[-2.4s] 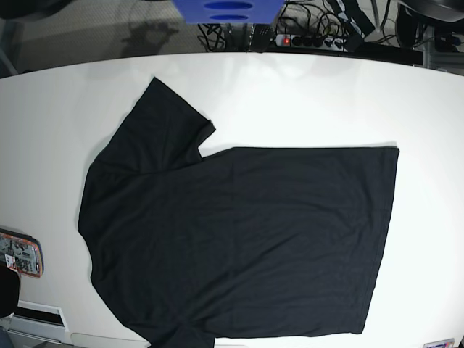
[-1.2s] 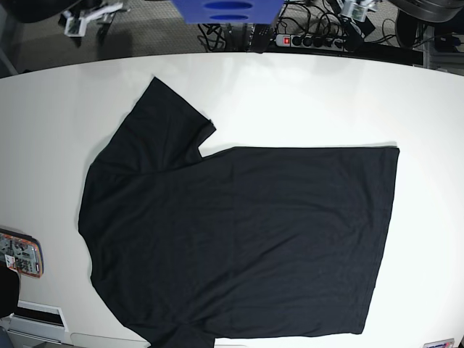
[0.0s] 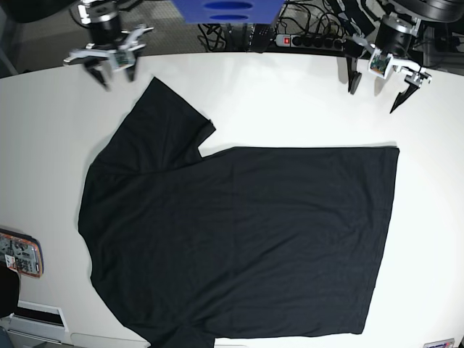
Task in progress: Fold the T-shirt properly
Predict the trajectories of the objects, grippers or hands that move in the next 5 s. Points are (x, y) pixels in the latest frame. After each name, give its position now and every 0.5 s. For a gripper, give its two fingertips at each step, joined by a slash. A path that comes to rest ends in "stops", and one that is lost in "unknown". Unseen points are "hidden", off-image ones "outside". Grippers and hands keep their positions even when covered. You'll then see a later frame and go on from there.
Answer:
robot's right gripper: (123, 77)/(103, 85) (176, 77)/(158, 89) (181, 94)/(163, 106) (180, 87)/(164, 98) (174, 90)/(158, 101) (146, 97)/(130, 107) (134, 98)/(134, 98) (160, 78)/(147, 87) (157, 75)/(146, 84) (157, 90)/(150, 99) (157, 110)/(150, 120)

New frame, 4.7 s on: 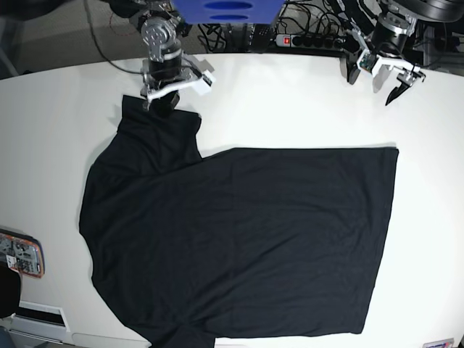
robot's right gripper: (152, 104)/(147, 112) (179, 82)/(169, 93) (172, 53)/(164, 65) (170, 63)/(161, 74) (143, 80)/(132, 91) (147, 85)/(139, 97) (161, 101)/(154, 114) (156, 103)/(156, 103) (153, 84)/(147, 95) (164, 84)/(153, 98) (153, 107)/(142, 121)

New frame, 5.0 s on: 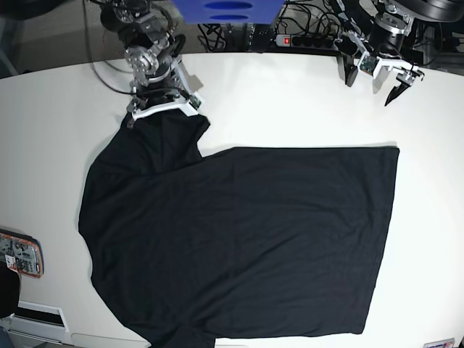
robot's left gripper: (388, 109)/(355, 93) (387, 109)/(355, 92) (395, 112)/(368, 93) (403, 157)/(382, 132) (383, 160)/(372, 132) (403, 163)/(394, 136) (390, 174)/(385, 148) (386, 152)/(386, 151) (384, 152)/(383, 151) (369, 161)/(369, 160) (383, 165)/(383, 164)
robot's right gripper: (153, 107)/(142, 121) (150, 105)/(150, 106) (150, 103)/(149, 104) (152, 102)/(151, 103) (152, 88)/(151, 89) (152, 88)/(152, 89) (152, 88)/(152, 89) (152, 88)/(152, 89) (151, 89)/(151, 90) (136, 108)/(135, 109) (113, 138)/(112, 139)

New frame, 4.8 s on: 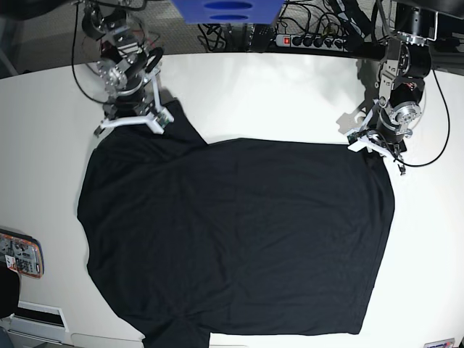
black T-shirt: (224, 230) (228, 236) (227, 246) (224, 255) (224, 258) (225, 261) (225, 264) stops
robot's left gripper: (379, 163)/(378, 162) (384, 191)/(383, 190) (382, 213)/(382, 212) (394, 231)/(394, 230) (394, 223)/(394, 222) (401, 246)/(400, 245) (397, 254)/(396, 254) (381, 262)/(381, 261) (380, 260)/(380, 259) (379, 255)/(379, 254) (381, 256)/(381, 255)
robot's right gripper: (119, 123)/(118, 123) (113, 173)/(112, 174) (107, 199)/(106, 200) (103, 214)/(102, 215) (110, 201)/(109, 202) (110, 230)/(109, 230) (113, 226)/(112, 227) (127, 227)/(126, 228) (121, 230)/(112, 235) (136, 261)/(126, 264) (140, 249)/(130, 253)

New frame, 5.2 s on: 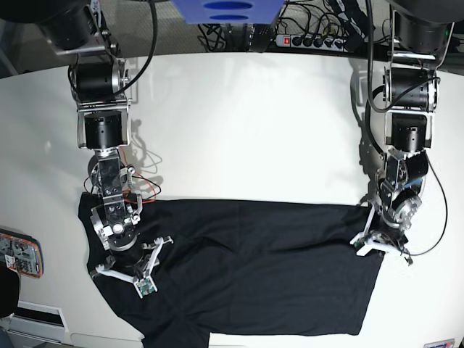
robot's left gripper: (381, 258)/(381, 257) (391, 270)/(389, 265) (393, 273)/(386, 256) (397, 274)/(387, 251) (375, 263)/(375, 263) (366, 246)/(350, 241) (355, 244)/(355, 244) (357, 244)/(351, 241) (358, 244)/(351, 241) (370, 244)/(355, 241) (379, 239)/(362, 235)
robot's right gripper: (137, 271)/(127, 275) (141, 250)/(131, 254) (141, 250)/(131, 254) (138, 263)/(128, 267) (133, 248)/(123, 249) (140, 233)/(123, 235) (130, 235)/(130, 235) (143, 222)/(129, 225) (142, 222)/(129, 225) (142, 220)/(128, 223) (133, 205)/(121, 206)

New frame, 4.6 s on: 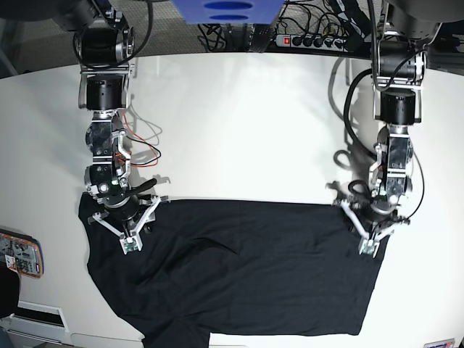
black T-shirt: (225, 266) (225, 266) (226, 266) (228, 264) (229, 262) (230, 262) (230, 262) (232, 256) (233, 244) (232, 239) (231, 238)
robot's left gripper: (371, 240)/(354, 237) (377, 237)/(361, 233) (377, 230)/(361, 227) (381, 208)/(365, 207) (384, 207)/(368, 206) (384, 206)/(368, 206) (385, 206)/(369, 205) (384, 198)/(367, 197) (392, 180)/(375, 179) (400, 154)/(383, 153) (392, 206)/(375, 204)
robot's right gripper: (142, 220)/(128, 223) (133, 207)/(120, 208) (133, 208)/(120, 208) (128, 191)/(115, 192) (125, 196)/(112, 198) (127, 201)/(113, 202) (128, 235)/(115, 235) (138, 211)/(126, 211) (136, 190)/(124, 191) (136, 176)/(123, 177) (136, 176)/(123, 177)

